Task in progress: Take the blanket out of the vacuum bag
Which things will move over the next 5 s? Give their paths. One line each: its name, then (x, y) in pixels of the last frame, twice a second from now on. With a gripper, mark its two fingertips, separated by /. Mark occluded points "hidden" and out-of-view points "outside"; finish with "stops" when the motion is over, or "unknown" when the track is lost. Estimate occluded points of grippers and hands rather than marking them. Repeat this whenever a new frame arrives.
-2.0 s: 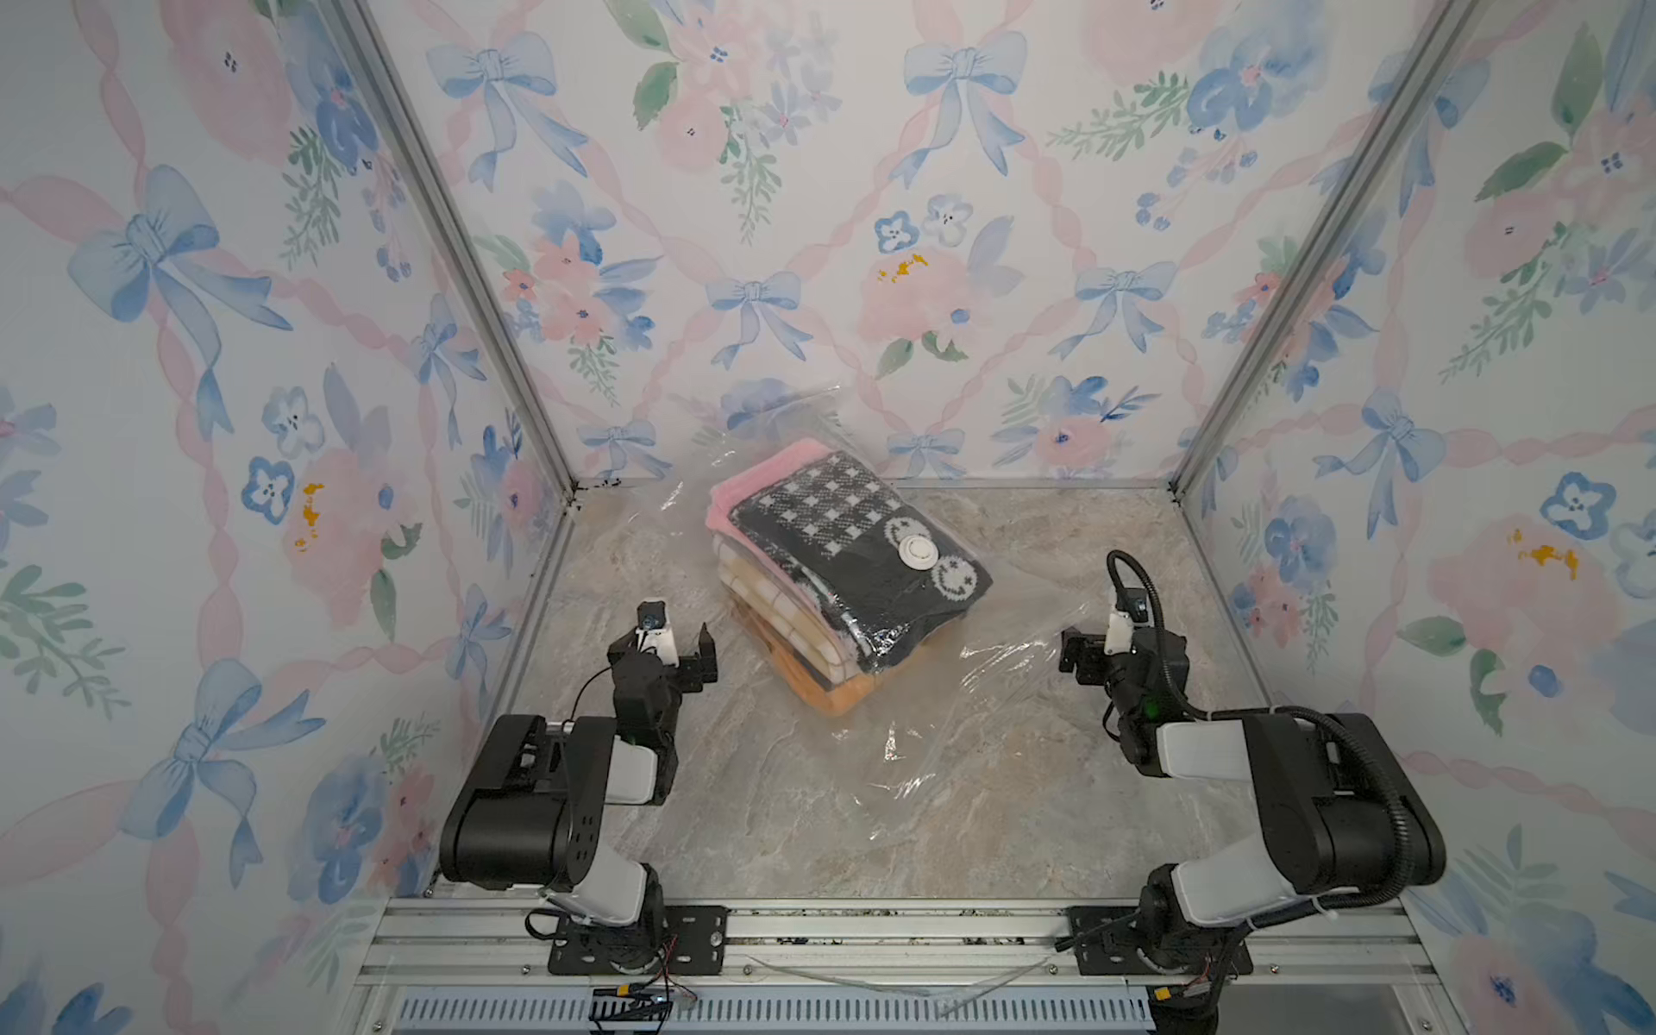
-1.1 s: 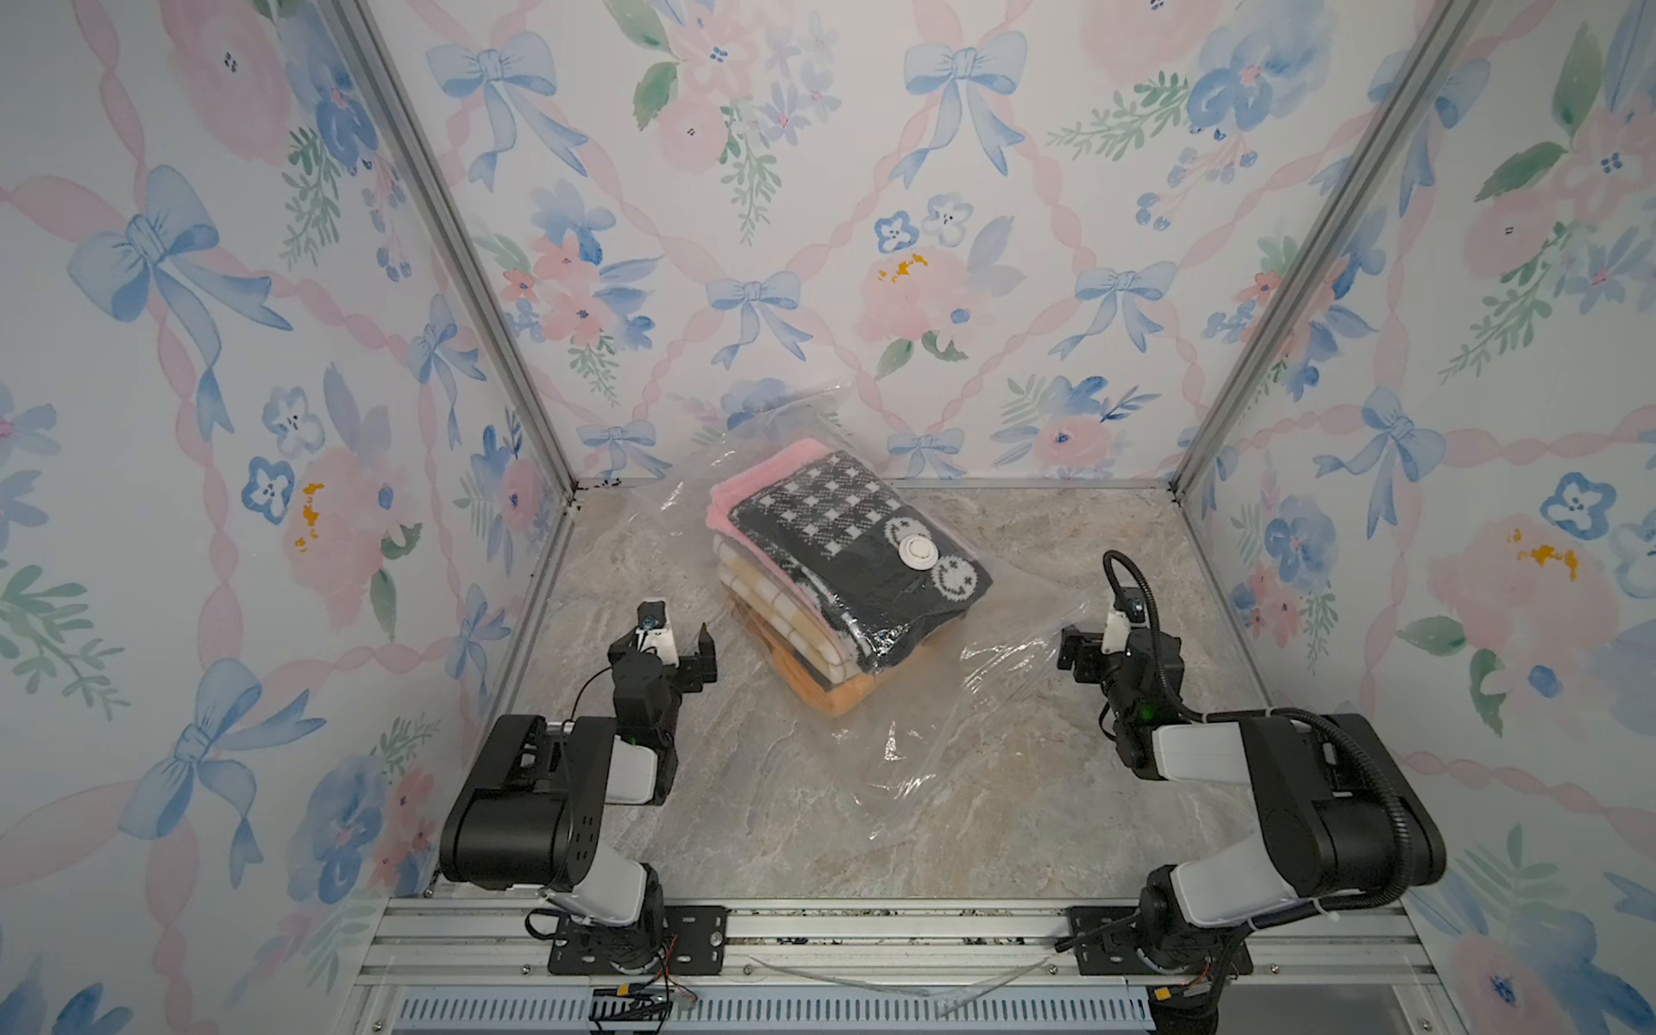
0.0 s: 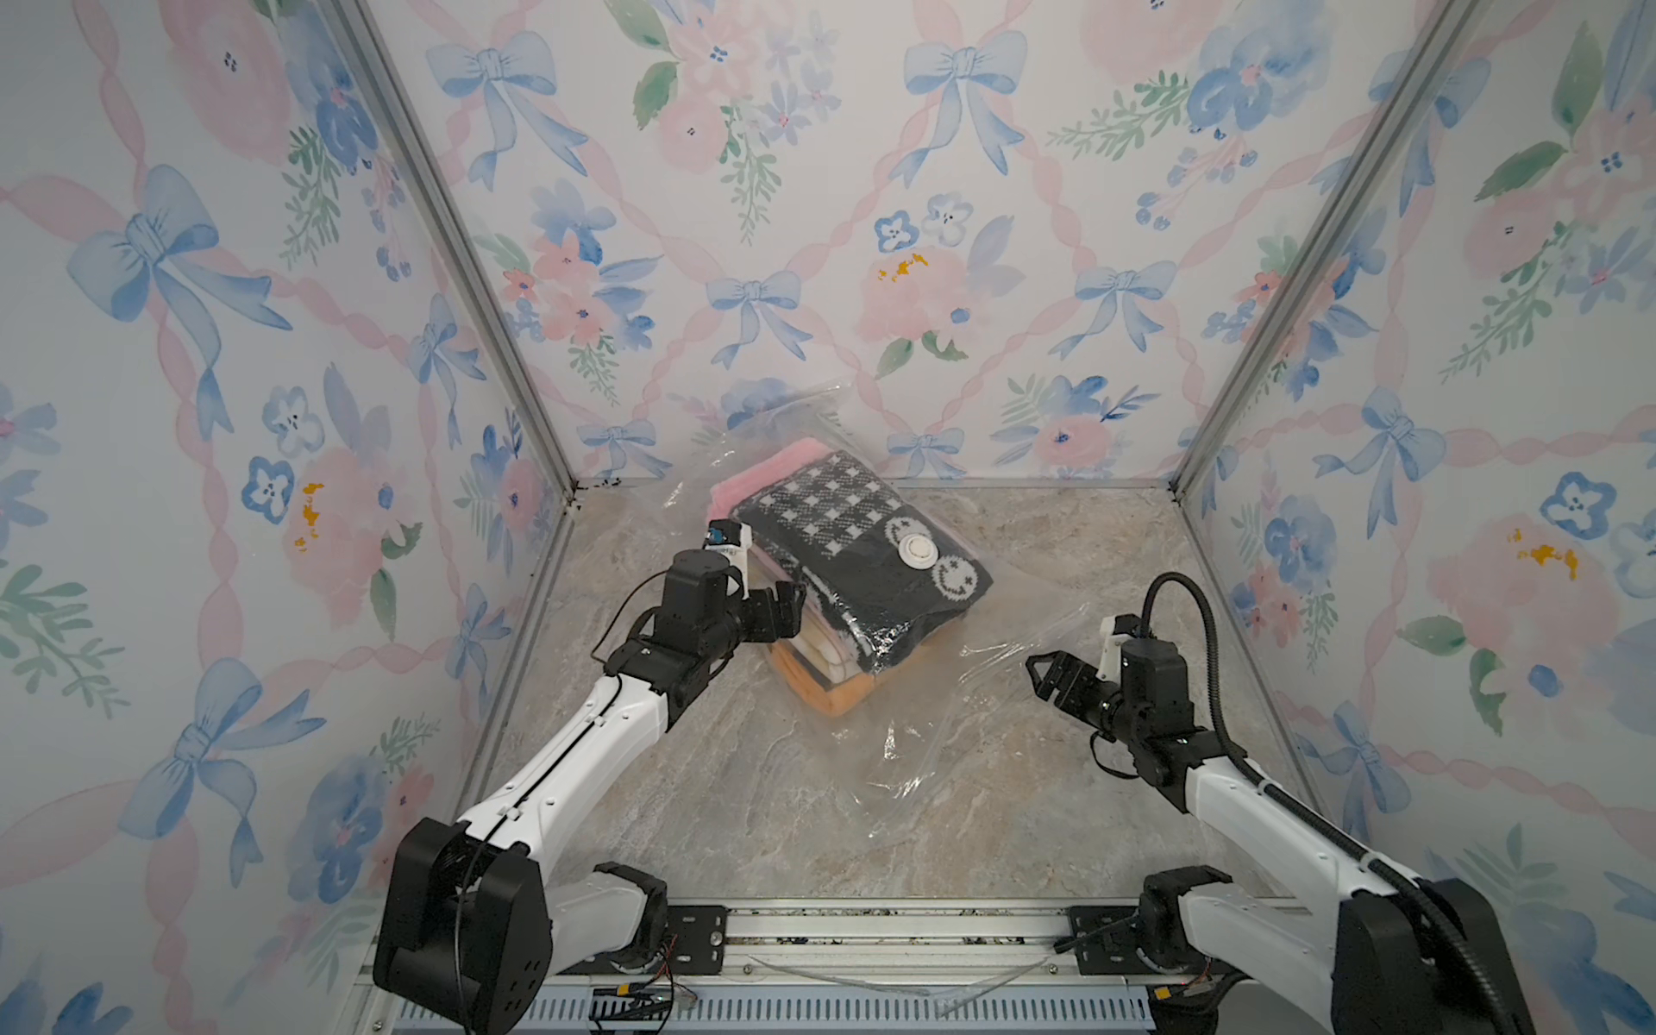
clear vacuum bag with folded blankets: (849, 600) (849, 600) (847, 599) (849, 603) (823, 621) (823, 621) (802, 603) stops
black and white patterned blanket: (859, 554) (859, 554) (859, 557) (859, 564) (823, 574) (820, 577) (810, 577) (810, 580) (813, 585) (821, 582) (827, 577)
pink folded blanket: (823, 546) (823, 546) (824, 551) (828, 564) (789, 580) stops
robot's left gripper: (750, 593)/(805, 592) (750, 579)/(807, 579) (770, 464)/(826, 468) (793, 475)/(840, 479) (711, 518)/(763, 512) (765, 517)/(823, 527) (917, 630)/(966, 671) (949, 693)/(987, 736) (946, 692)/(957, 705) (954, 676)/(955, 677) (973, 668)/(974, 669)
robot's right gripper: (1028, 662)/(1069, 684) (1017, 626)/(1035, 637) (1005, 611)/(1005, 611) (996, 599)/(997, 599) (945, 562)/(945, 562) (956, 560)/(956, 561) (962, 570)/(962, 570) (973, 563)/(974, 563) (984, 564)/(984, 564) (1010, 551)/(1015, 559) (1015, 544)/(1030, 561)

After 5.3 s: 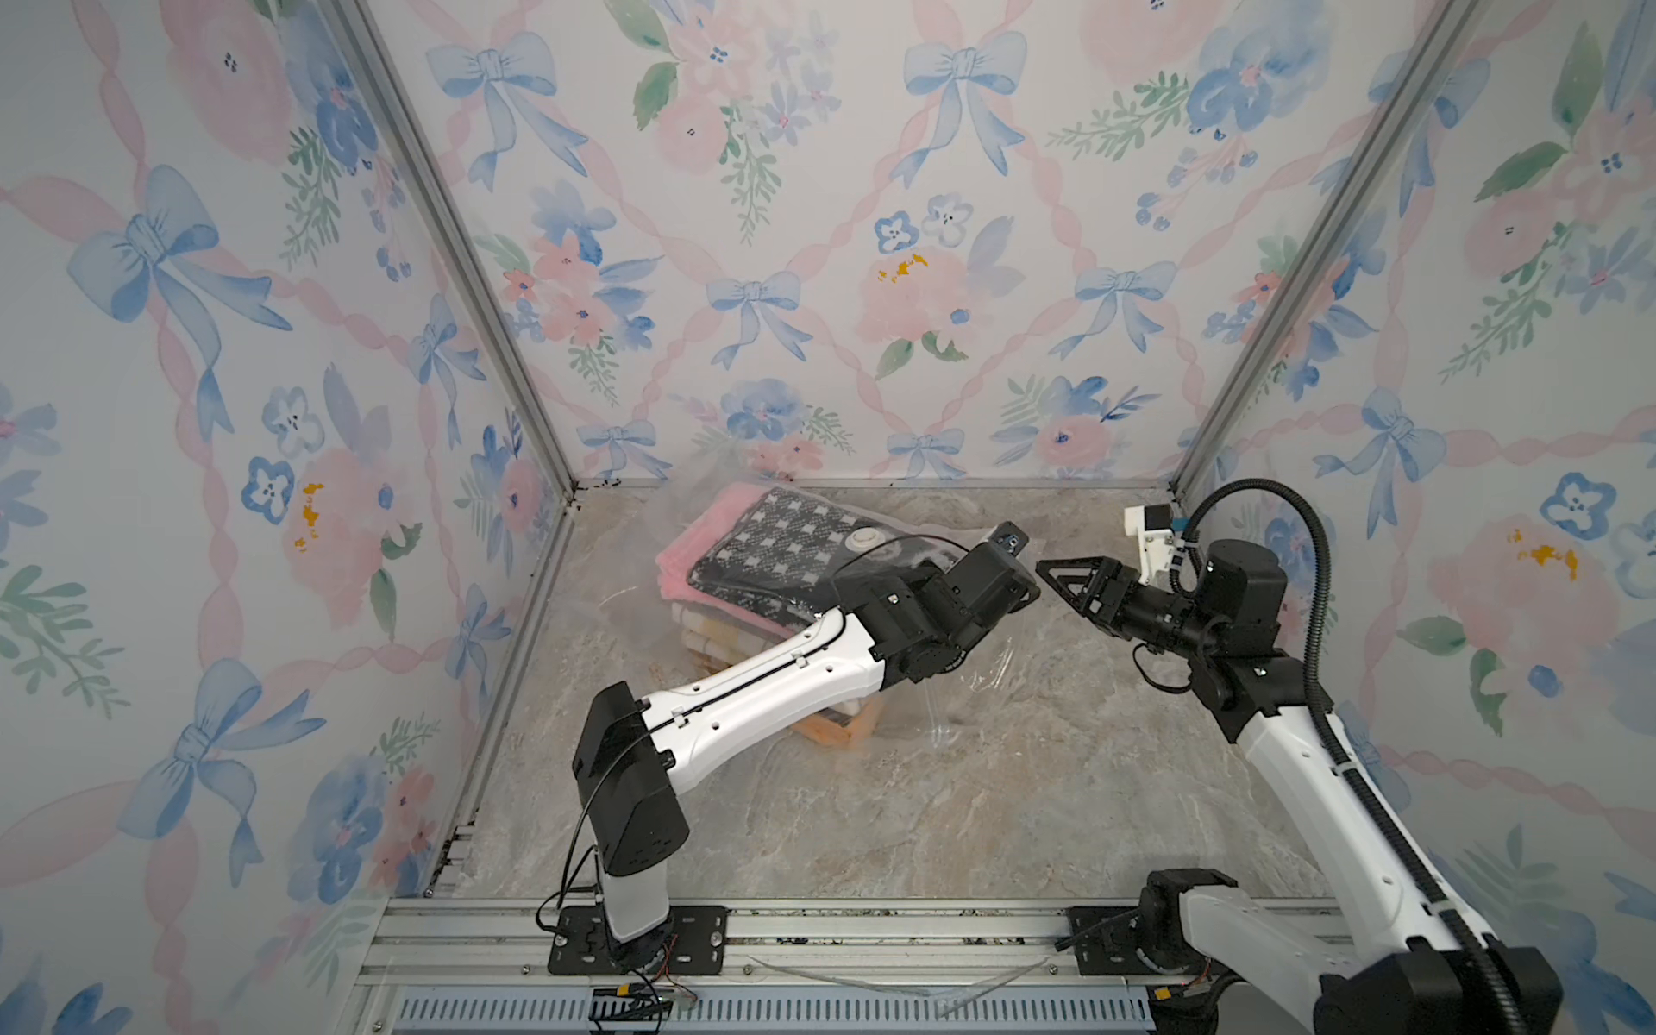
robot's left gripper: (950, 589)/(950, 590) (929, 555)/(930, 556) (897, 596)/(898, 596) (890, 596)/(891, 597) (884, 603)/(885, 603) (874, 595)/(875, 596) (875, 596)/(876, 596) (875, 596)/(876, 597) (874, 595)/(875, 596) (856, 575)/(857, 575) (857, 575)/(858, 575)
robot's right gripper: (1040, 567)/(1056, 581) (964, 604)/(981, 616) (928, 601)/(944, 616) (918, 620)/(933, 633) (909, 597)/(921, 608) (909, 597)/(921, 607) (924, 606)/(942, 620) (917, 594)/(926, 602) (920, 586)/(921, 587) (937, 583)/(938, 584) (934, 601)/(953, 617)

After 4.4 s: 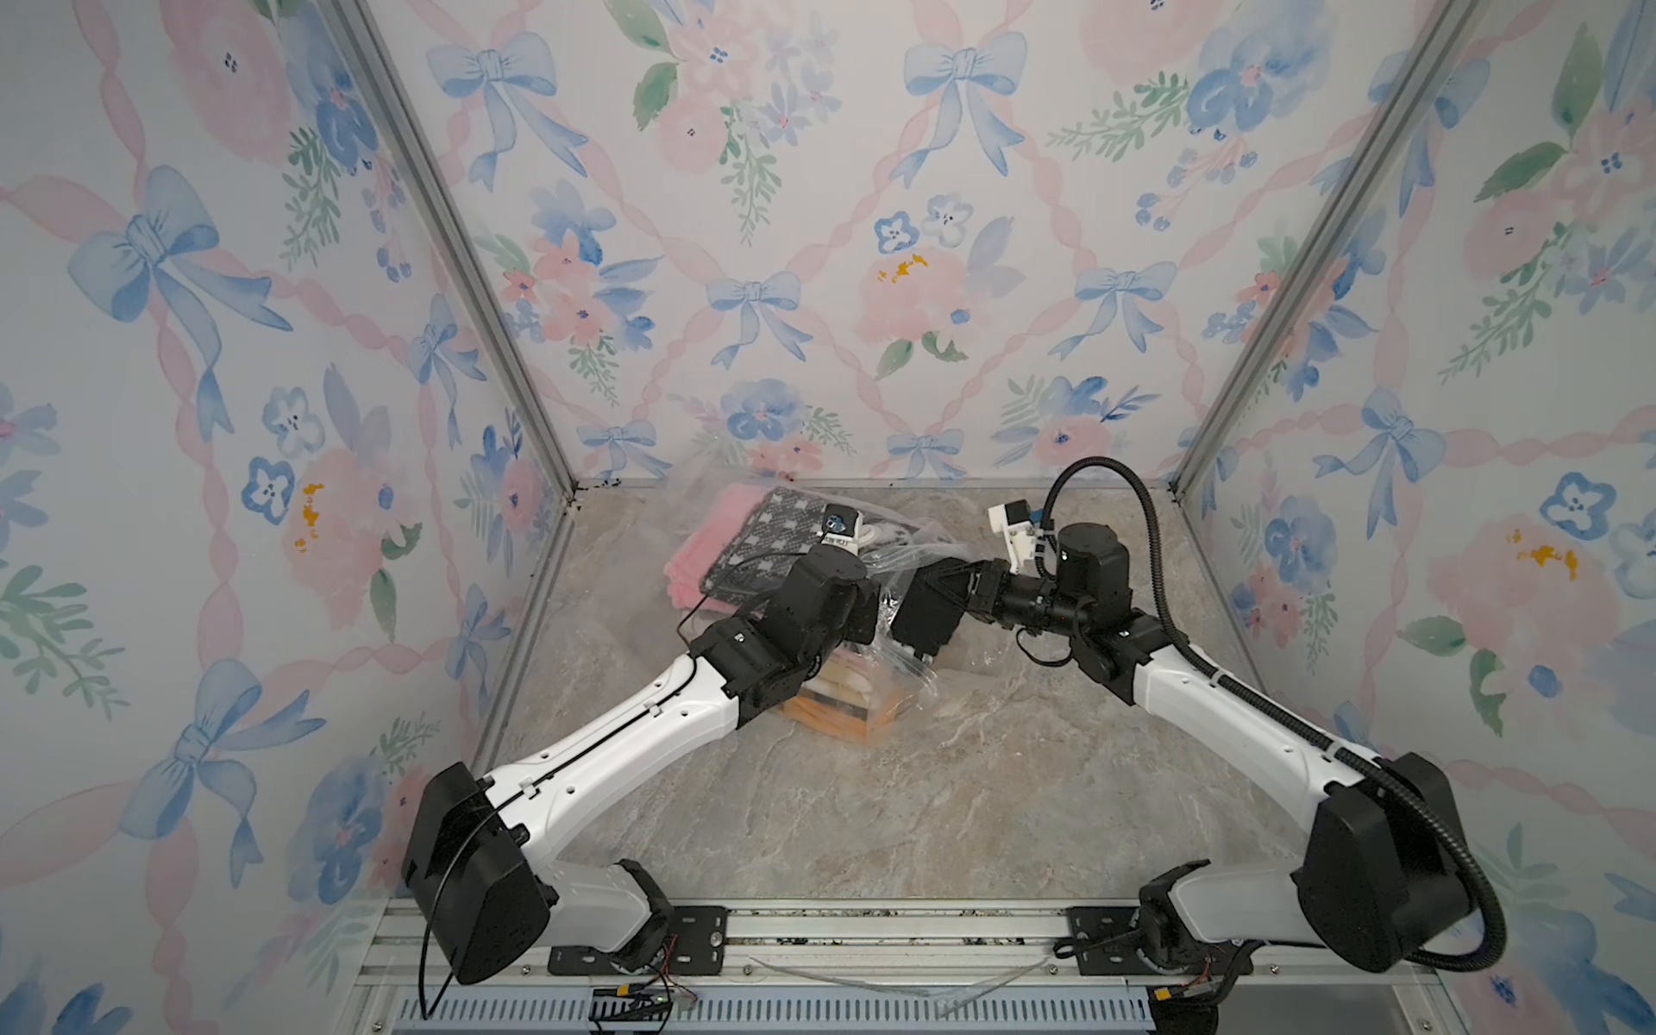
black and white patterned blanket: (844, 564) (850, 568) (851, 569) (855, 567) (856, 565) (877, 568) (906, 577) (922, 587) (926, 590) stops
robot's right gripper: (931, 578)/(932, 578) (935, 598)/(952, 612) (944, 593)/(963, 611) (935, 572)/(951, 587) (935, 563)/(936, 564) (944, 565)/(945, 565) (993, 562)/(994, 563) (982, 595)/(996, 615) (984, 616)/(1001, 633) (939, 610)/(952, 617) (940, 601)/(942, 601)

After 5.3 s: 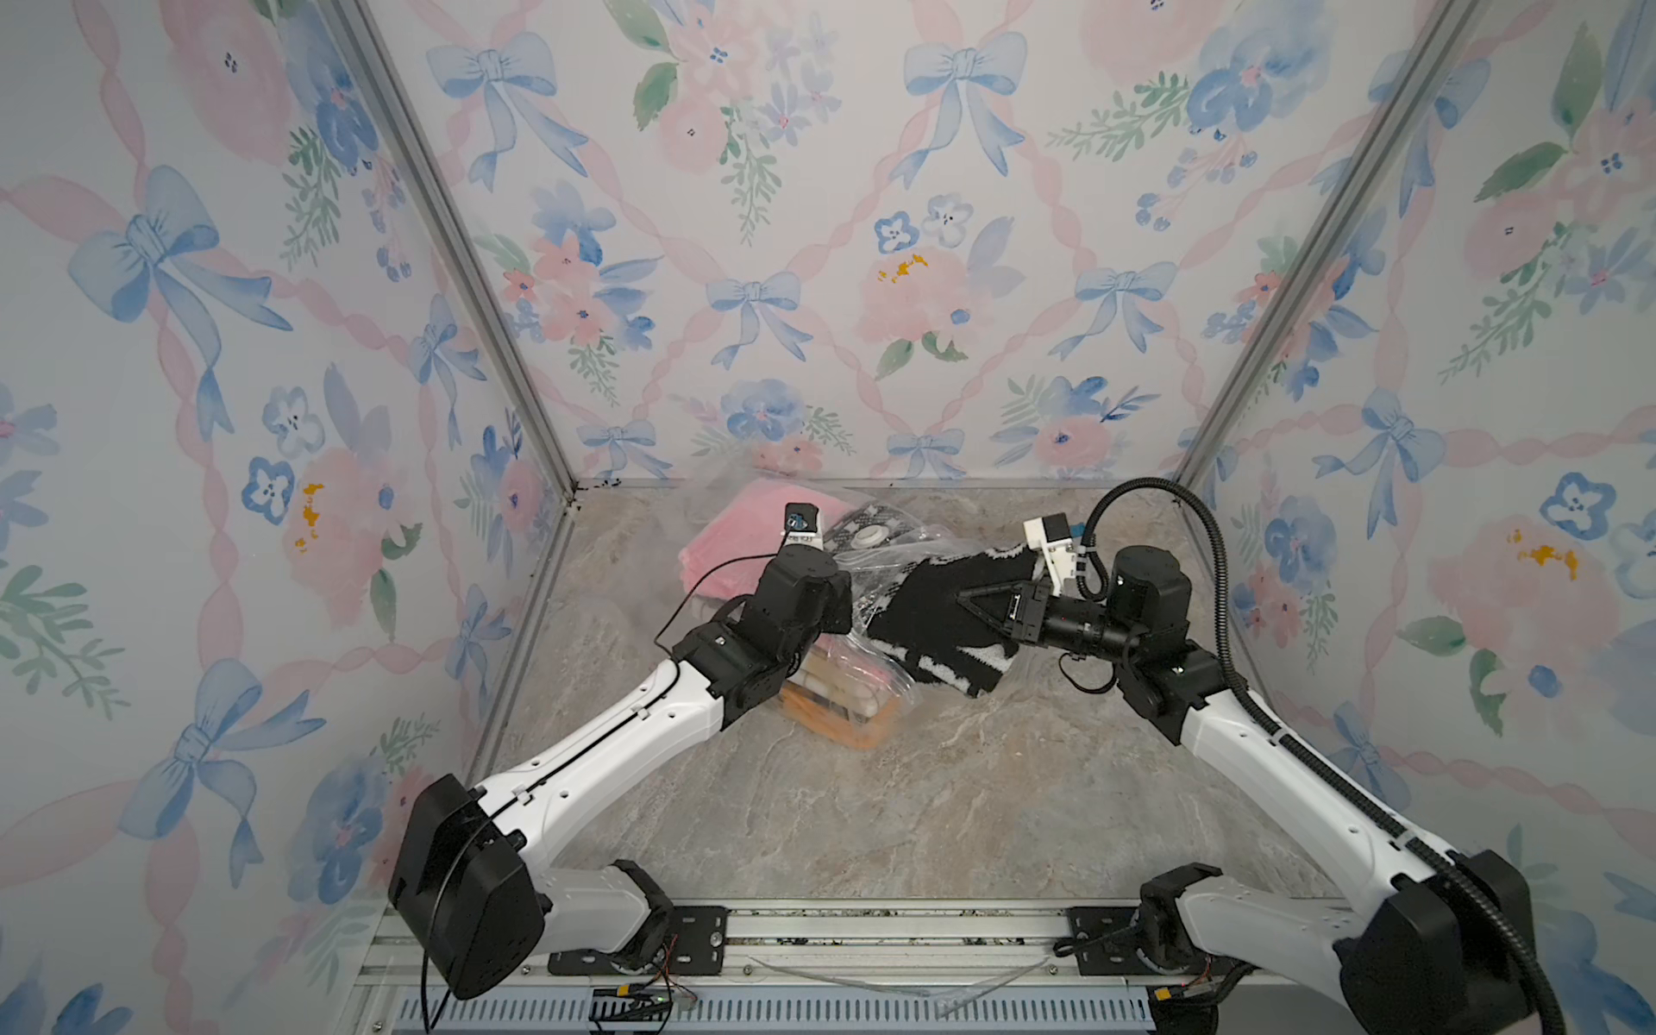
clear vacuum bag with folded blankets: (807, 587) (807, 590) (807, 592) (811, 595) (808, 597) (789, 593) (769, 587) stops
black and white patterned blanket: (939, 600) (986, 604) (1067, 588) (1113, 562) (1128, 550) (1125, 549) (1112, 538) (1098, 508) (1108, 474) (1096, 526) (1095, 545)
pink folded blanket: (812, 569) (815, 572) (819, 572) (820, 571) (814, 566) (794, 559) (766, 551) stops
robot's left gripper: (827, 571)/(829, 571) (828, 572)/(829, 572) (827, 574)/(828, 574) (871, 586)/(872, 586) (937, 620)/(938, 621) (867, 611)/(868, 611) (836, 601)/(837, 601) stops
robot's right gripper: (962, 595)/(963, 596) (1021, 580)/(1022, 582) (1097, 555)/(1098, 558) (1145, 511)/(1146, 514) (1170, 504)/(1171, 507) (1161, 506)/(1162, 509) (1151, 492)/(1153, 495) (1140, 447)/(1142, 450) (1142, 424)/(1143, 427) (1134, 508)/(1136, 511) (1130, 557)/(1131, 561)

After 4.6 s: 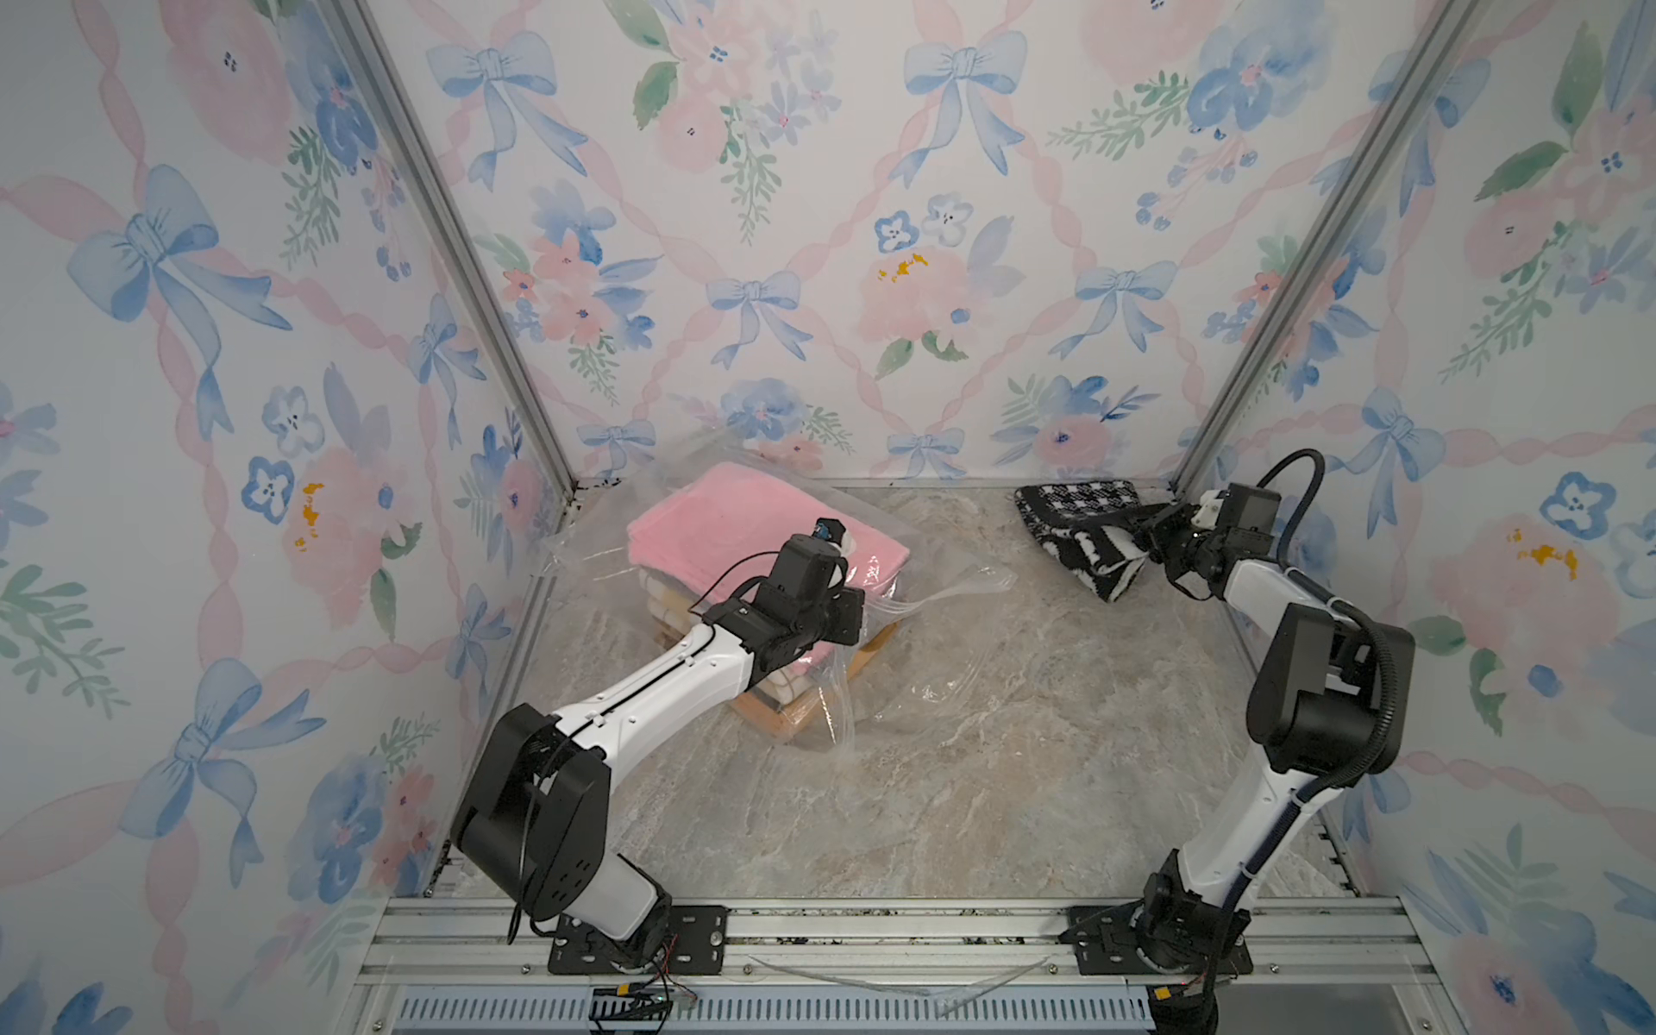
black and white patterned blanket: (1094, 533) (1095, 547) (1096, 561) (1099, 572) (1105, 574) (1105, 574) (1105, 574) (1105, 574) (1105, 574) (1107, 574) (1118, 591)
robot's right gripper: (1134, 521)/(1136, 525) (1129, 560)/(1130, 564) (1122, 558)/(1137, 592) (1142, 615)/(1170, 655) (1057, 600)/(1106, 604) (1069, 624)/(1094, 624) (1074, 646)/(1080, 647) (1069, 666)/(1076, 667) (1052, 626)/(1091, 628) (1094, 643)/(1103, 645) (1089, 661)/(1097, 664)

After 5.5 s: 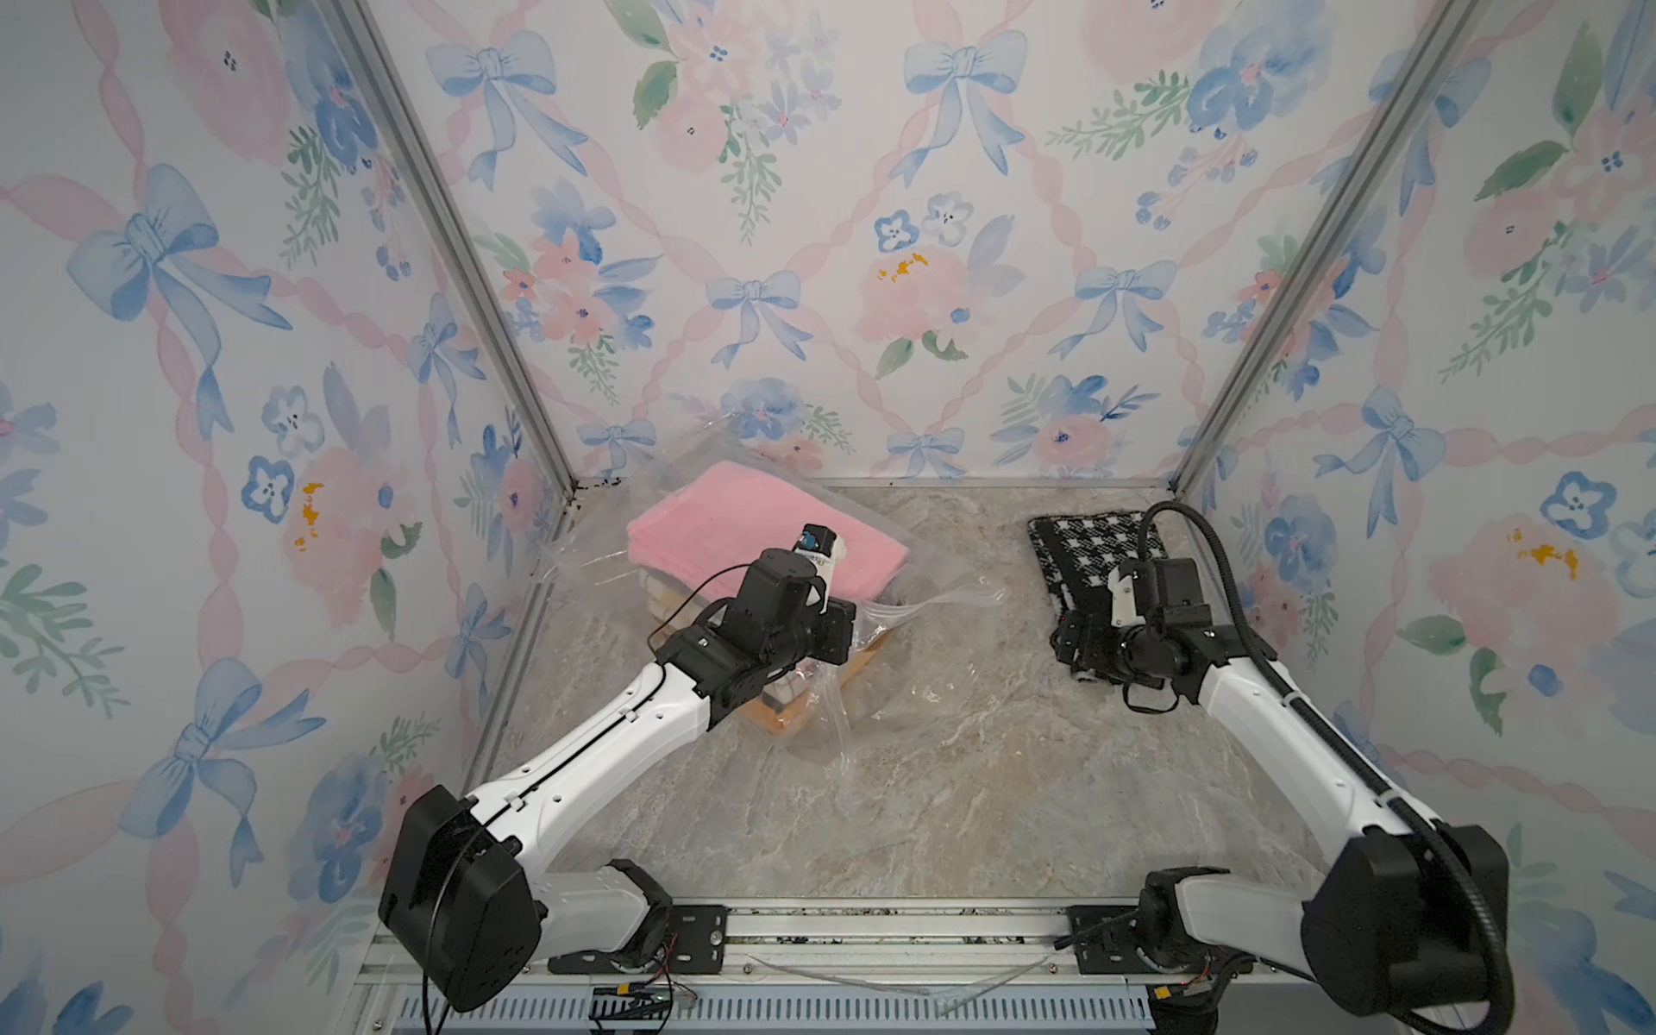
robot's left gripper: (852, 612)/(853, 613) (879, 583)/(880, 584) (869, 582)/(870, 583) (874, 581)/(875, 582) (873, 582)/(874, 582) (873, 581)/(874, 582) (867, 585)/(868, 585) stops
robot's right gripper: (1053, 641)/(1111, 658) (988, 660)/(1032, 670) (918, 655)/(951, 668) (877, 609)/(898, 625) (853, 589)/(871, 606) (843, 585)/(863, 602) (850, 598)/(871, 615) (841, 584)/(863, 600) (830, 581)/(849, 593) stops

